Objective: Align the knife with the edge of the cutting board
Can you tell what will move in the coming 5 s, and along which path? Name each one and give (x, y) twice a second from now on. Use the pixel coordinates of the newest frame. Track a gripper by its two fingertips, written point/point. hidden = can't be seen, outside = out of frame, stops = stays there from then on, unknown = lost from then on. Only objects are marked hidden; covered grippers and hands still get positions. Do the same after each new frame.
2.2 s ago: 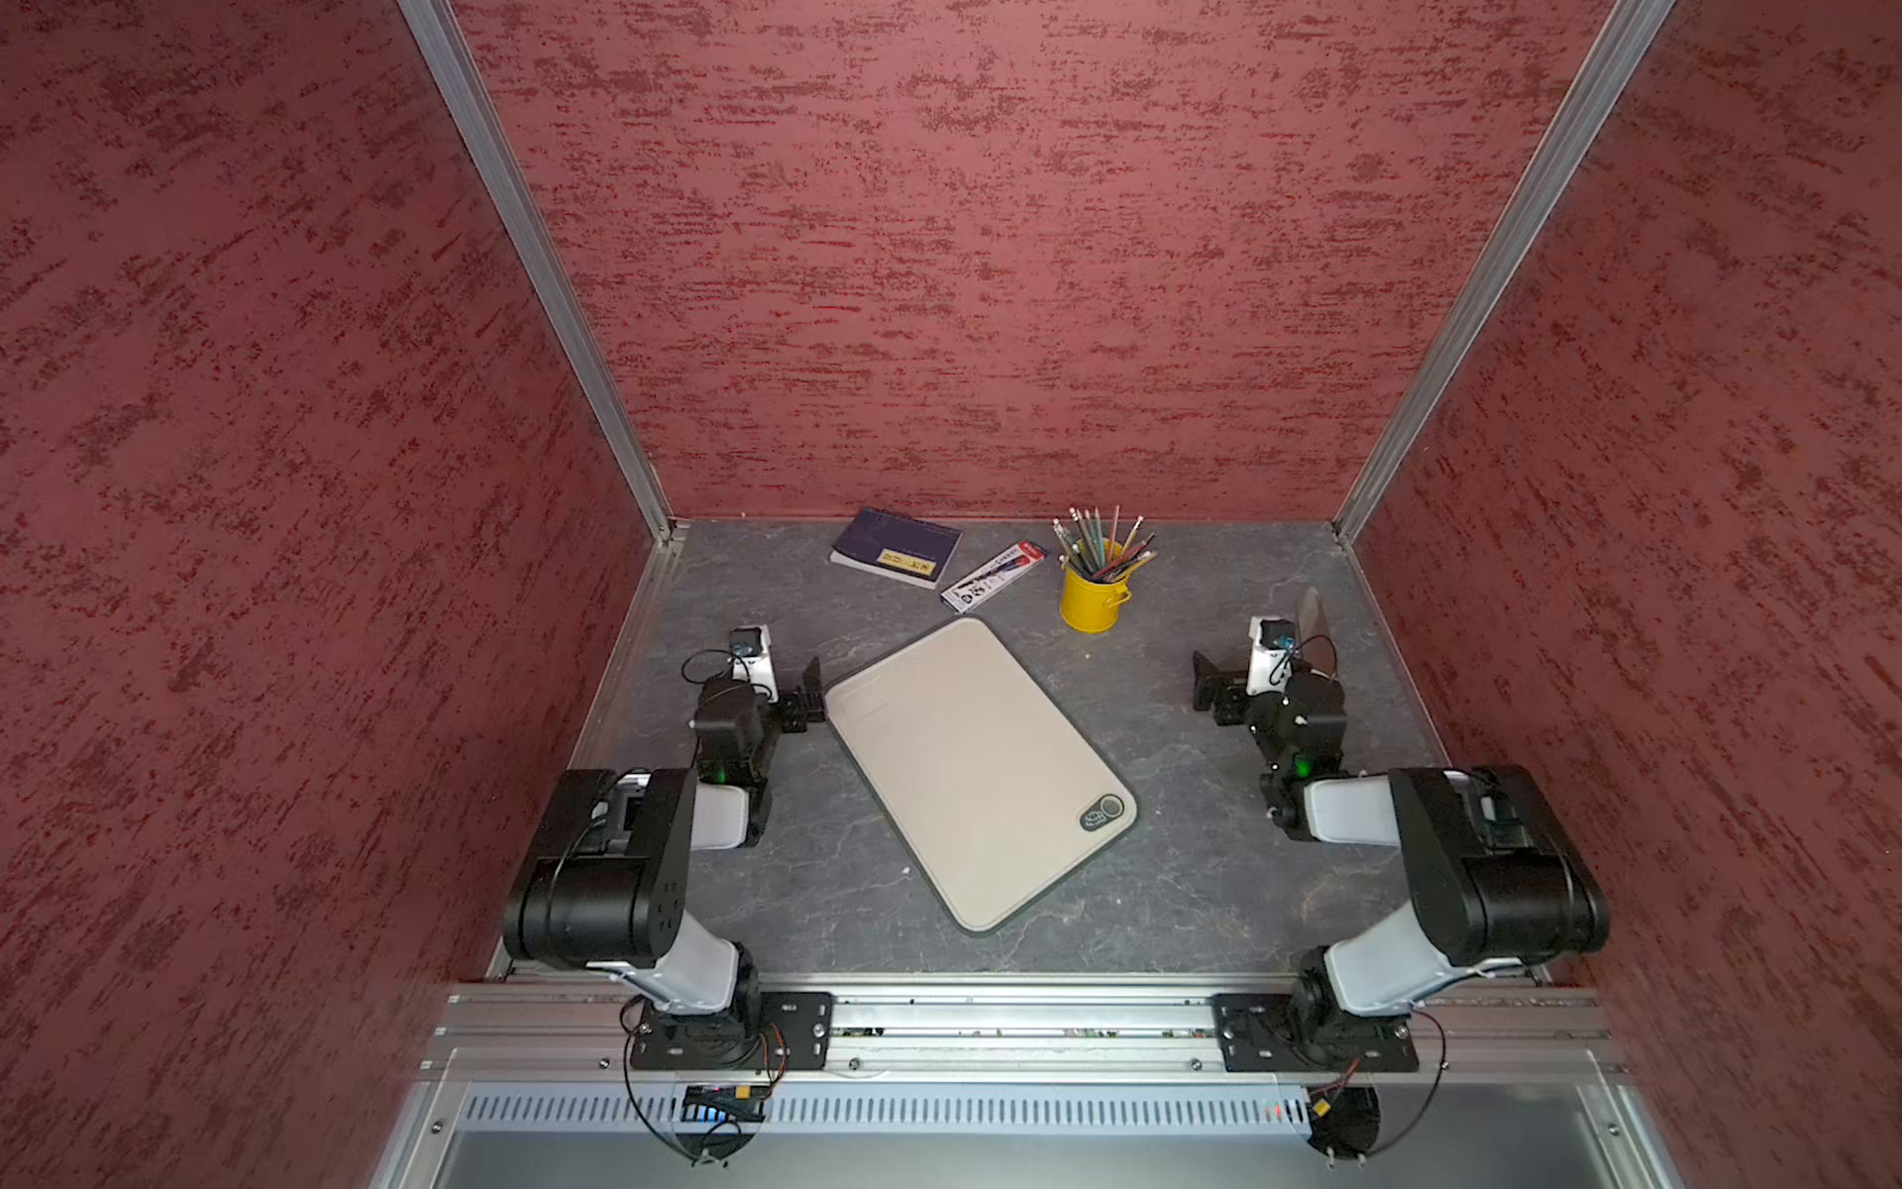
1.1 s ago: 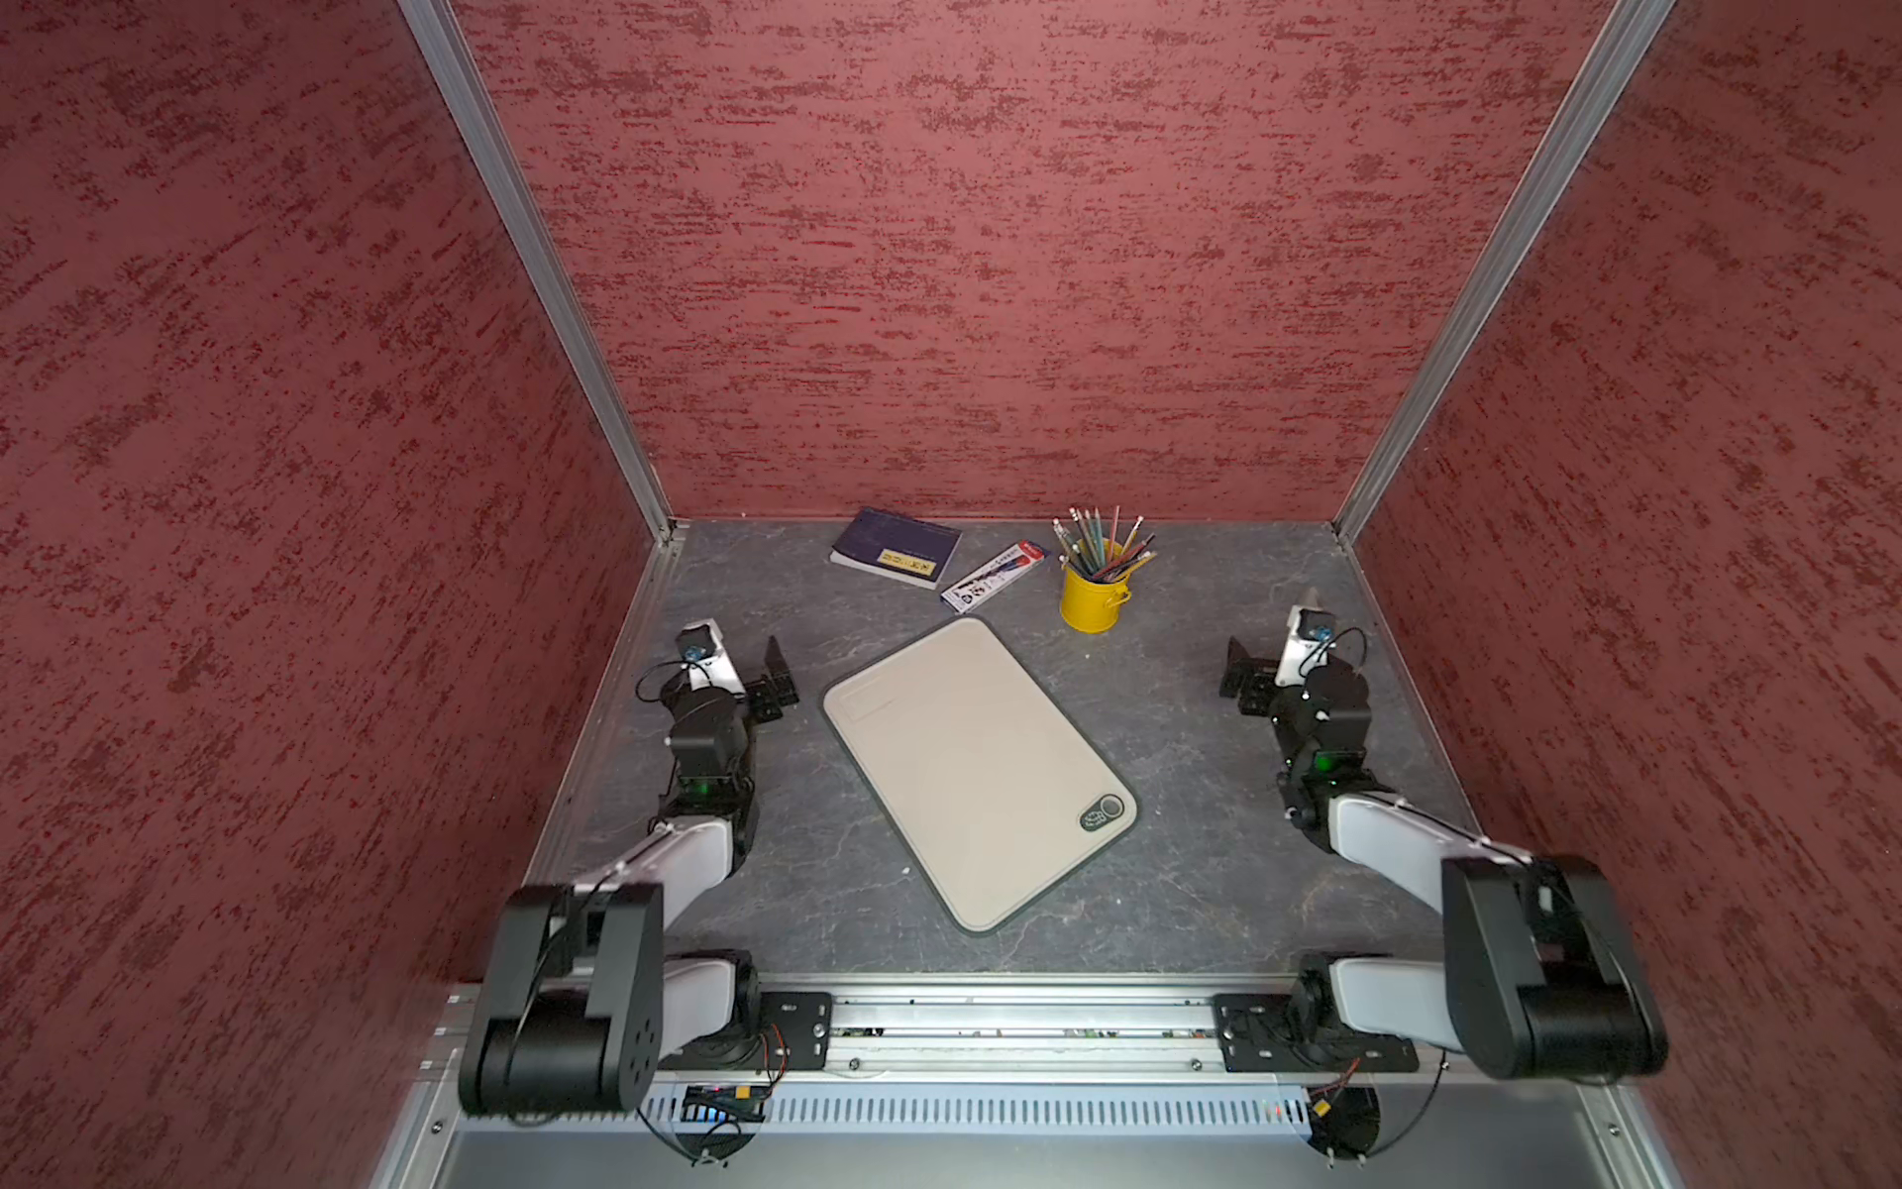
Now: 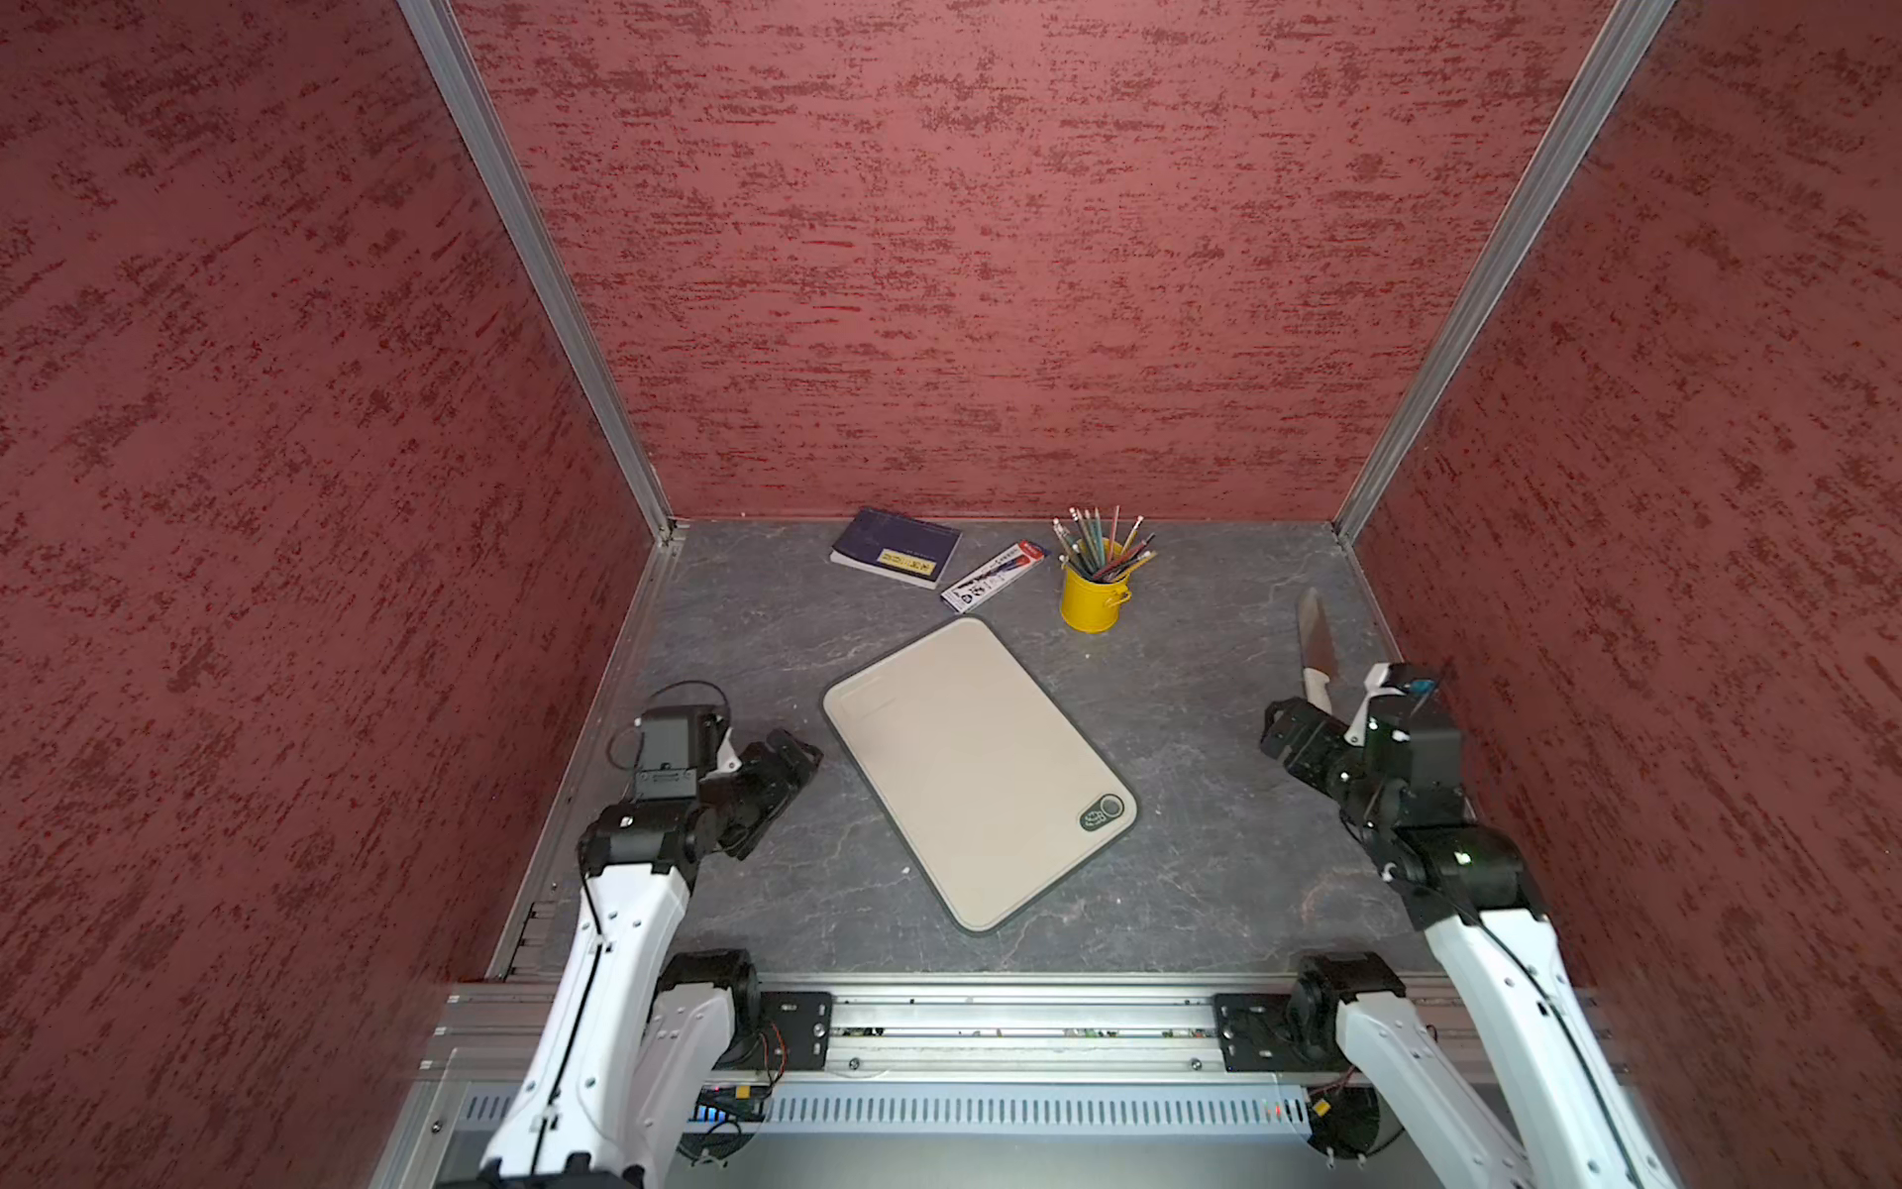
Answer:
robot's left gripper: (775, 807)/(820, 754) (852, 866)/(904, 833) (847, 850)/(894, 810) (851, 829)/(891, 792) (873, 815)/(911, 782) (872, 800)/(909, 768) (873, 766)/(911, 739) (887, 725)/(926, 701) (819, 740)/(877, 698) (851, 907)/(908, 857) (879, 912)/(927, 857)
robot's right gripper: (1268, 708)/(1338, 748) (1178, 791)/(1239, 832) (1114, 785)/(1180, 813) (1078, 763)/(1143, 782) (1069, 757)/(1130, 777) (1046, 806)/(1111, 814) (1024, 855)/(1092, 858) (993, 890)/(1060, 885) (1010, 808)/(1074, 800) (999, 689)/(1060, 682) (1007, 658)/(1068, 652)

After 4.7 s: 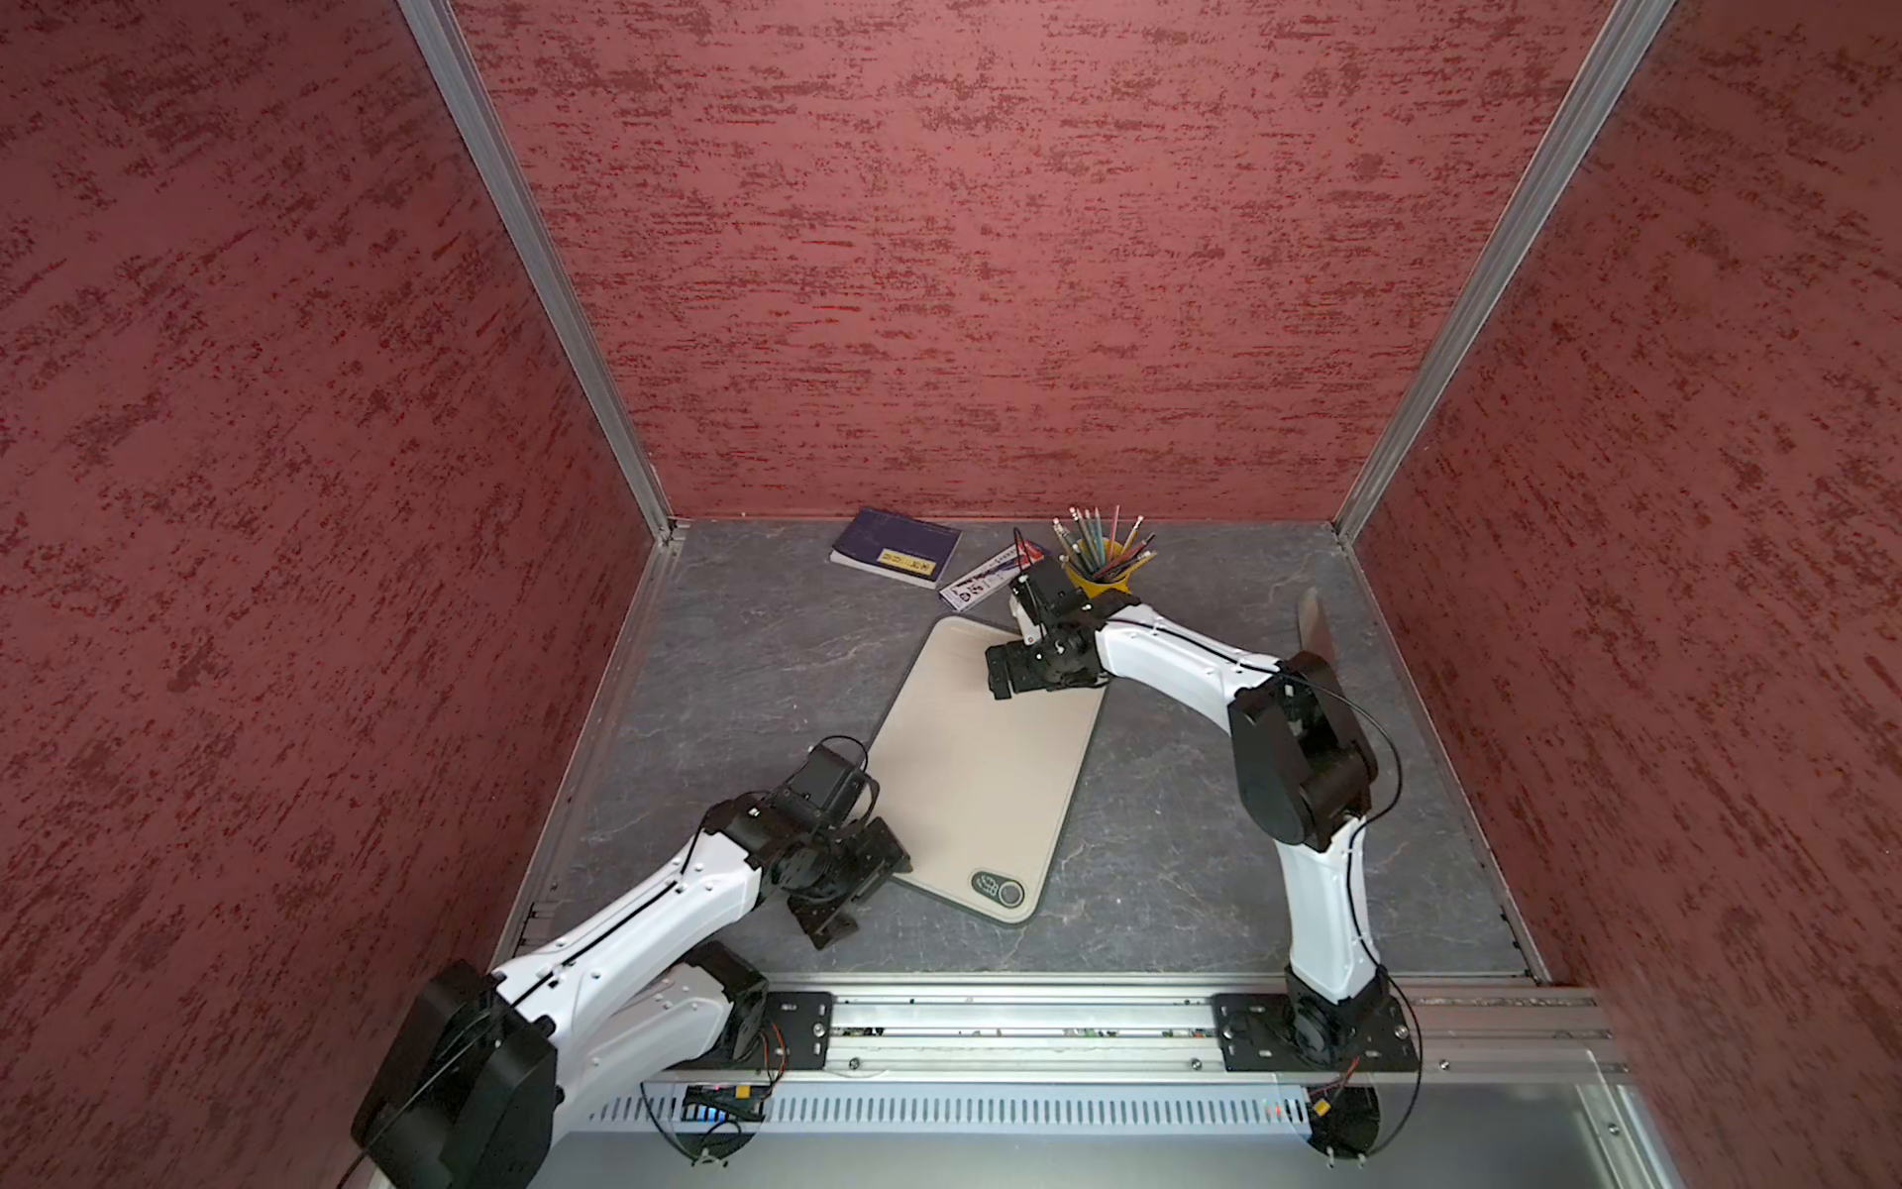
beige cutting board: (972, 767) (977, 764) (995, 754) (1006, 747) (1005, 744) (1006, 757) (1010, 768) (1013, 775) (1010, 710) stops
yellow cup of pencils: (1097, 583) (1101, 581) (1118, 576) (1156, 572) (1179, 569) stops
robot's left gripper: (857, 924)/(909, 869) (899, 895)/(946, 842) (930, 883)/(975, 829) (940, 872)/(987, 820) (928, 864)/(973, 811) (910, 863)/(949, 806) (897, 862)/(945, 811) (874, 834)/(928, 794) (892, 773)/(933, 727) (878, 777)/(918, 728) (868, 800)/(899, 755)
robot's right gripper: (997, 680)/(1058, 672) (1019, 641)/(1079, 636) (1042, 636)/(1101, 635) (1068, 618)/(1124, 628) (1068, 605)/(1119, 625) (1054, 634)/(1107, 647) (1090, 683)/(1147, 696) (1113, 729)/(1173, 746) (1112, 786)/(1172, 806) (1109, 720)/(1173, 737) (1089, 644)/(1149, 659)

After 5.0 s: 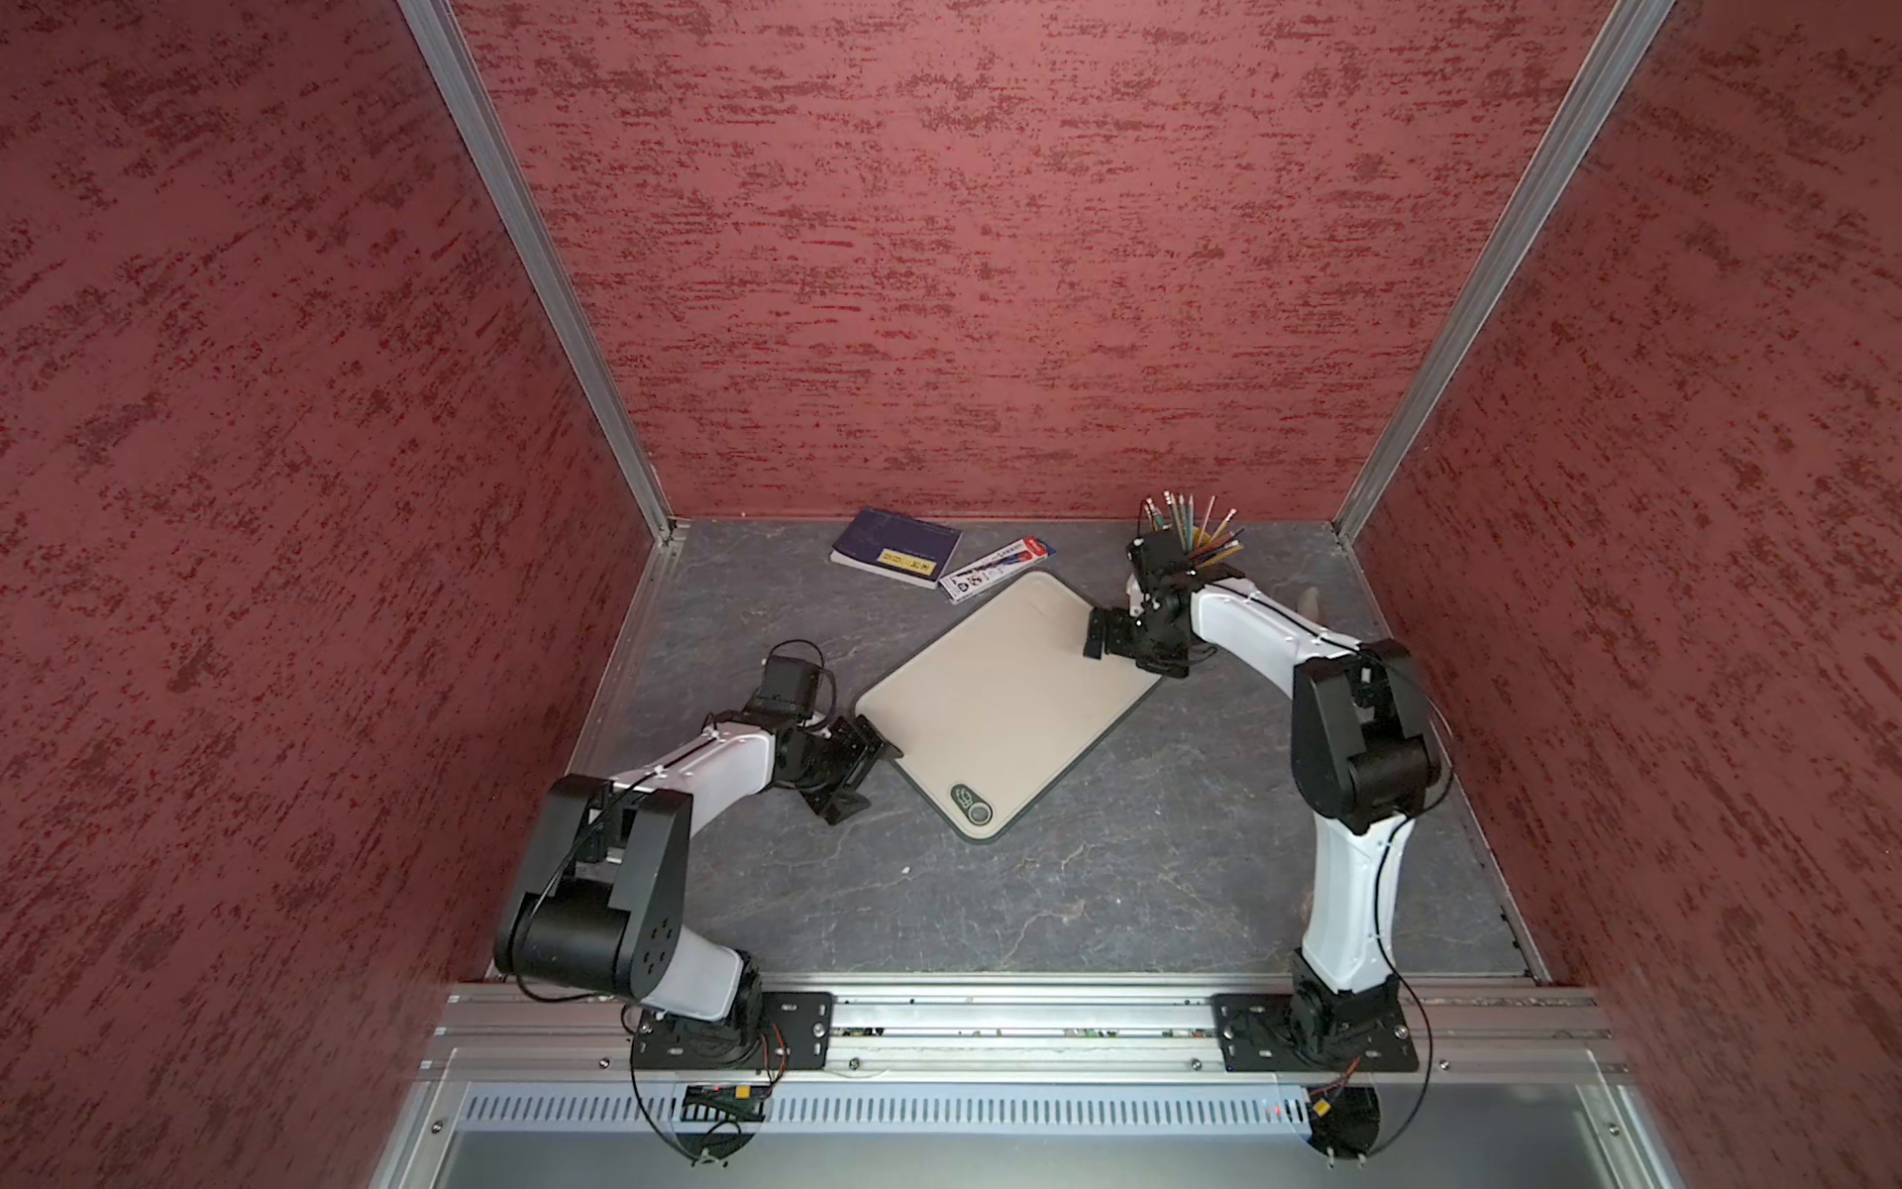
beige cutting board: (1010, 702) (1010, 702) (1010, 703) (1004, 723) (1001, 731) (996, 735) (995, 737) (1005, 735) stops
robot's left gripper: (868, 800)/(900, 754) (878, 797)/(907, 754) (885, 790)/(914, 748) (876, 782)/(900, 747) (852, 747)/(876, 717) (850, 726)/(874, 699) (850, 727)/(875, 702) (862, 732)/(888, 708) stops
robot's right gripper: (1090, 650)/(1150, 665) (1078, 599)/(1135, 613) (1079, 615)/(1133, 627) (1090, 659)/(1143, 680) (1086, 728)/(1145, 748) (1081, 755)/(1141, 776) (1078, 758)/(1142, 775) (1092, 750)/(1156, 765) stops

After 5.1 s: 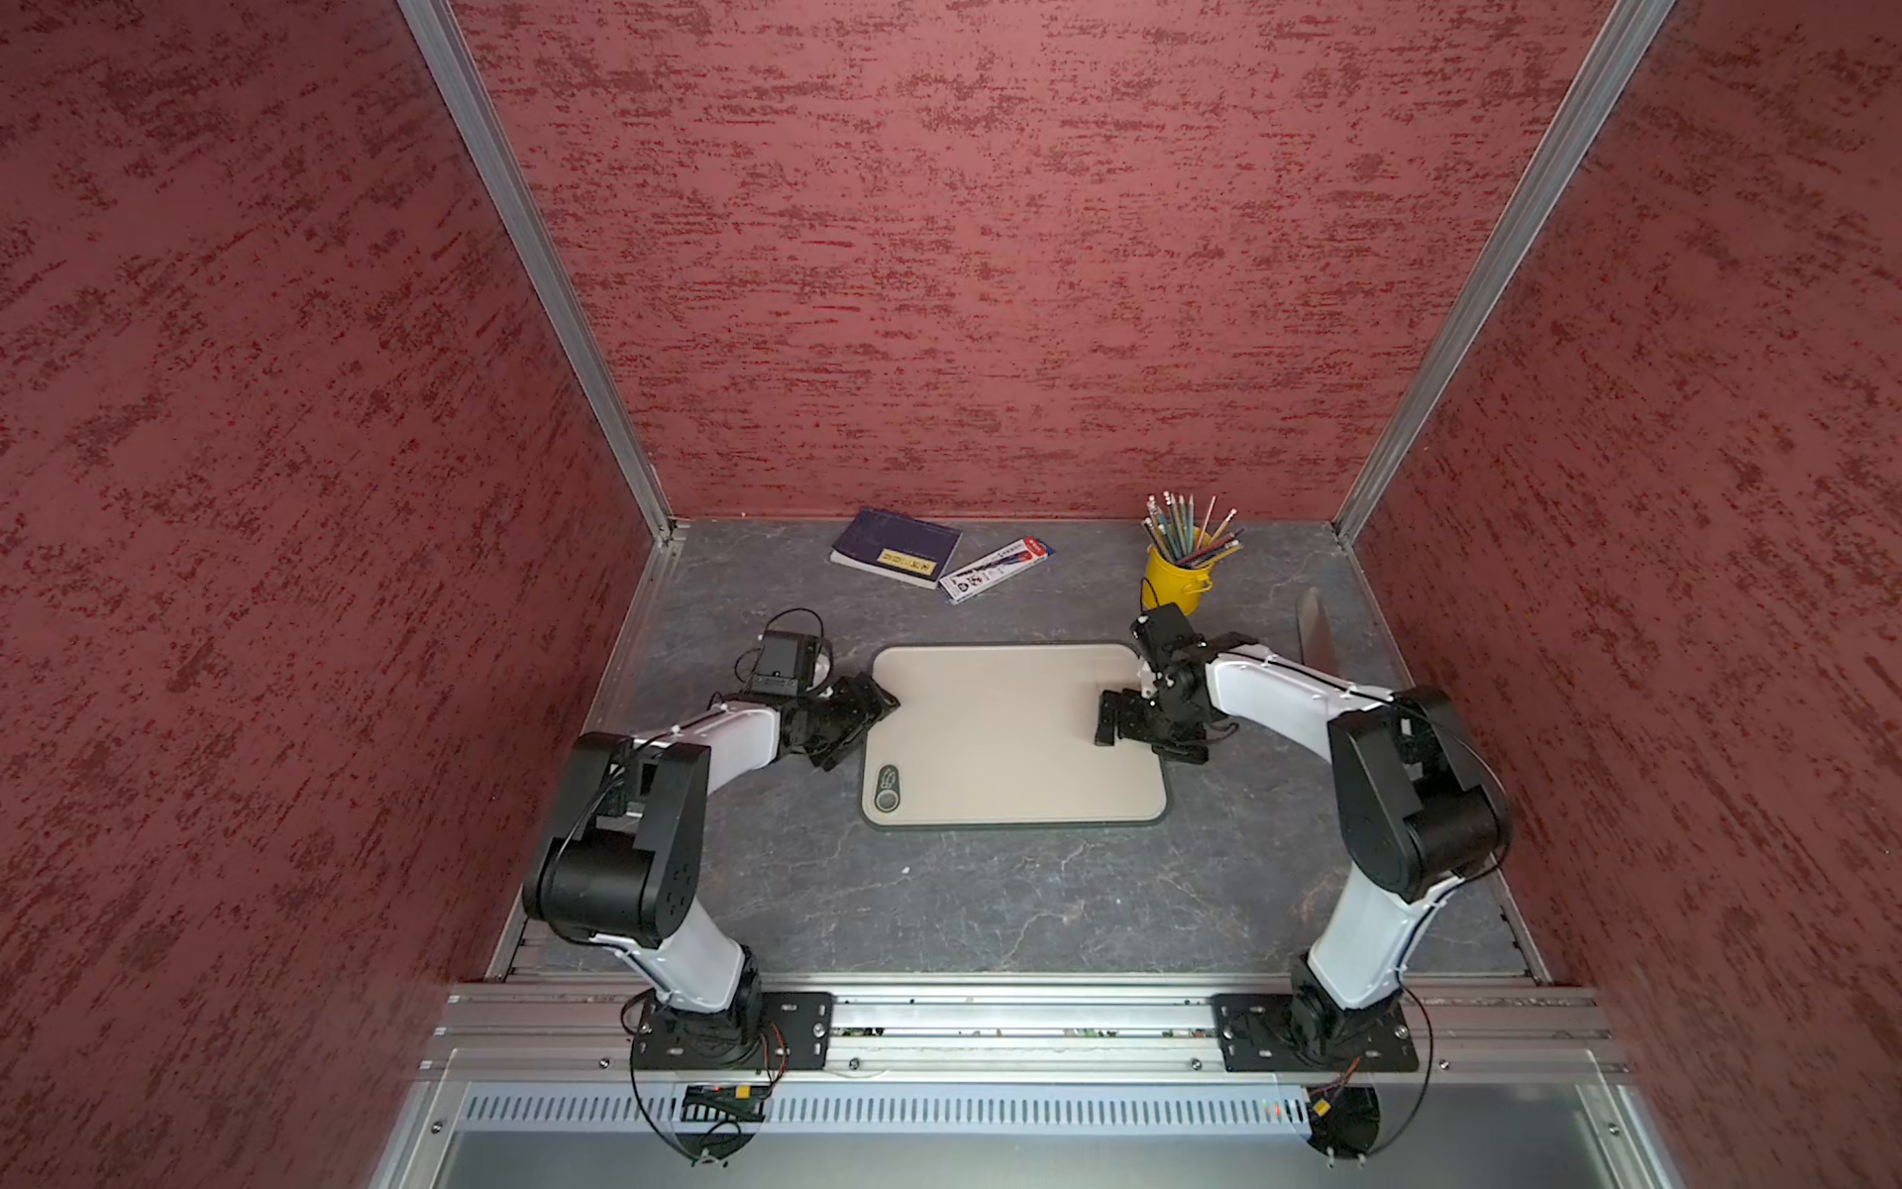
robot's left gripper: (861, 742)/(897, 706) (865, 737)/(900, 701) (868, 728)/(902, 691) (867, 727)/(903, 689) (866, 727)/(904, 688) (866, 727)/(903, 688) (823, 737)/(868, 688) (796, 755)/(841, 700) (812, 794)/(856, 741) (817, 802)/(859, 754) (821, 803)/(863, 756)
robot's right gripper: (1097, 740)/(1162, 755) (1095, 720)/(1159, 736) (1096, 717)/(1159, 735) (1097, 716)/(1160, 736) (1097, 717)/(1160, 737) (1099, 723)/(1162, 744) (1112, 693)/(1175, 714) (1234, 646)/(1297, 685) (1300, 666)/(1364, 709) (1313, 689)/(1366, 713) (1307, 696)/(1353, 715)

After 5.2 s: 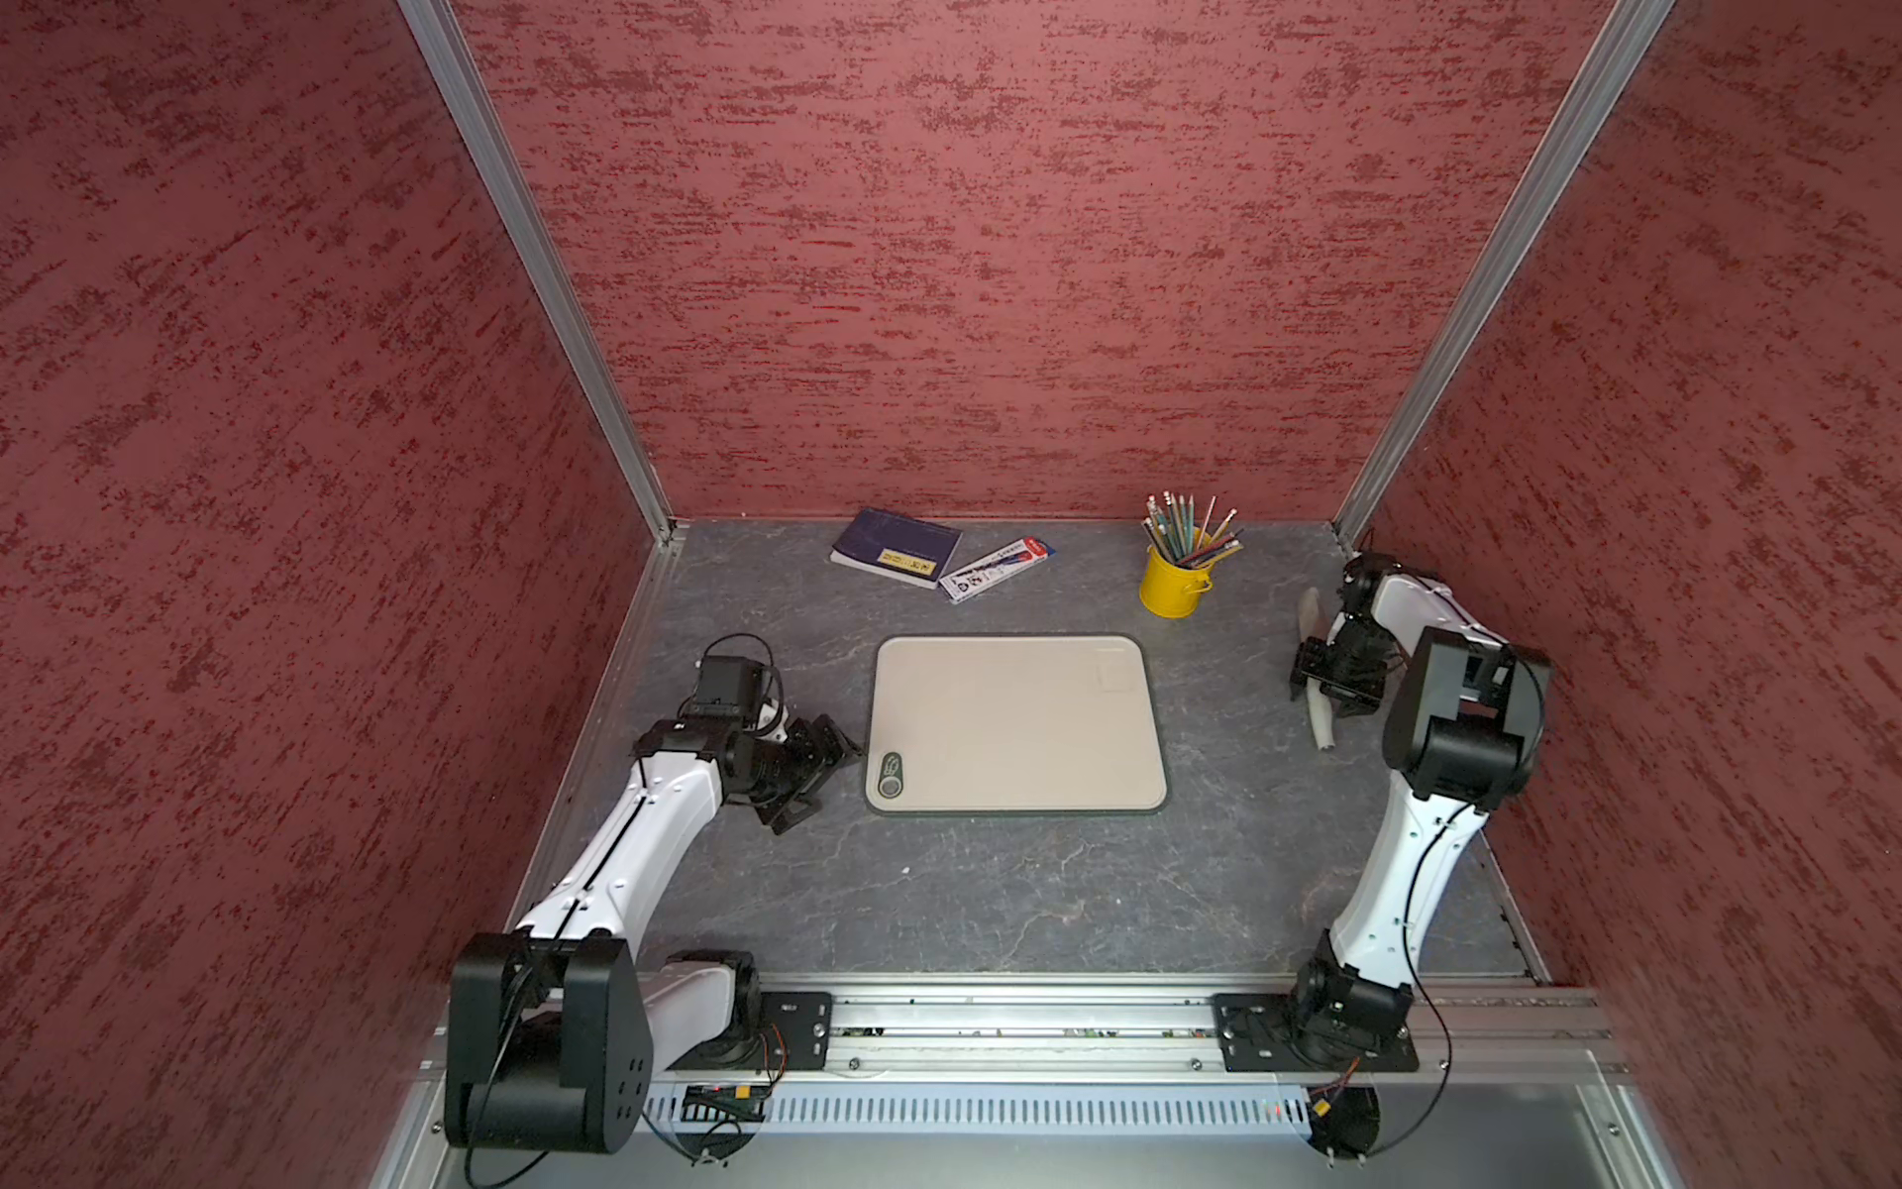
white-handled knife: (1317, 666) (1317, 665) (1320, 660) (1325, 662) (1312, 680) (1207, 738) (1148, 786) stops
robot's right gripper: (1299, 698)/(1343, 714) (1296, 697)/(1333, 710) (1299, 698)/(1320, 706) (1304, 695)/(1326, 705) (1292, 702)/(1315, 713) (1189, 763)/(1214, 768) (1148, 817)/(1173, 816) (1129, 822)/(1154, 820) stops

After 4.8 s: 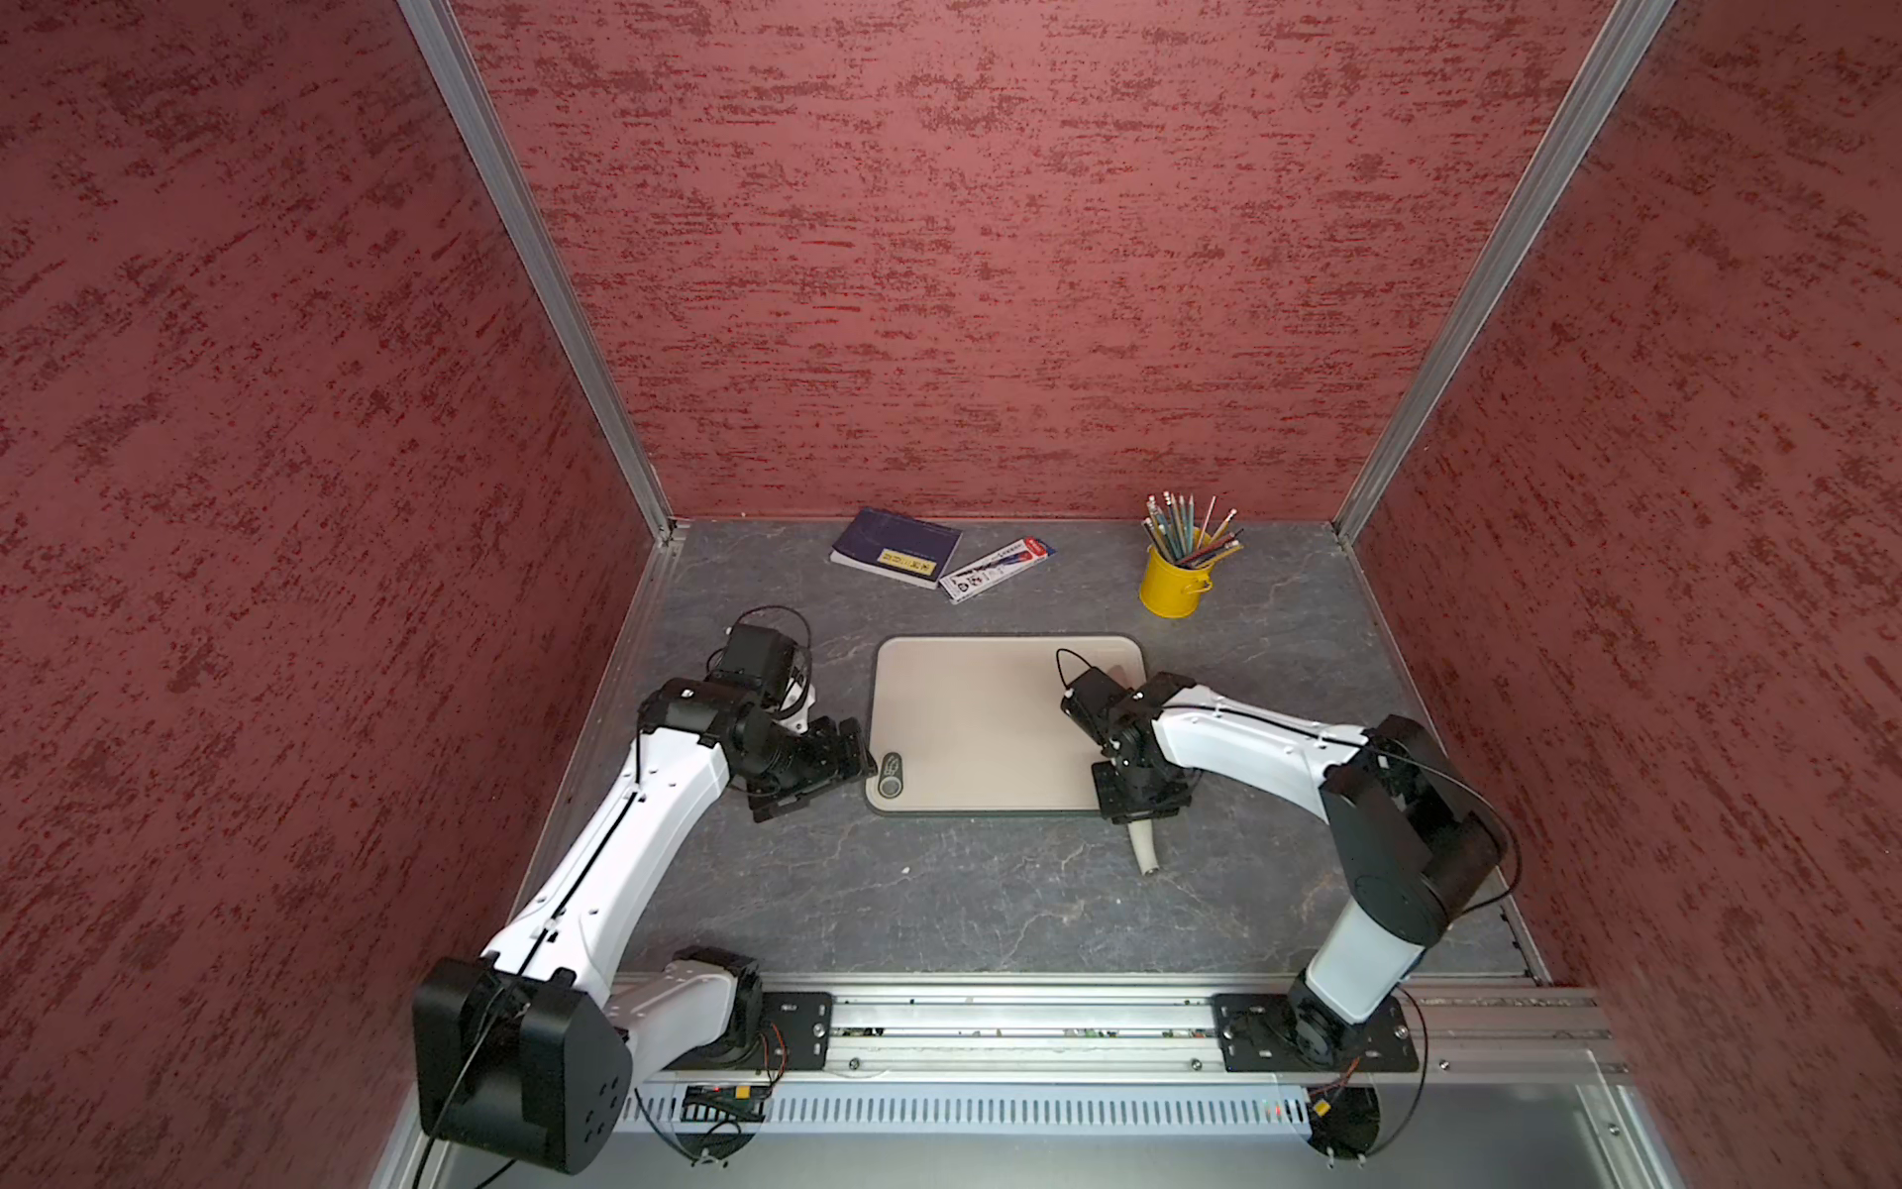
white-handled knife: (1129, 782) (1138, 794) (1144, 805) stops

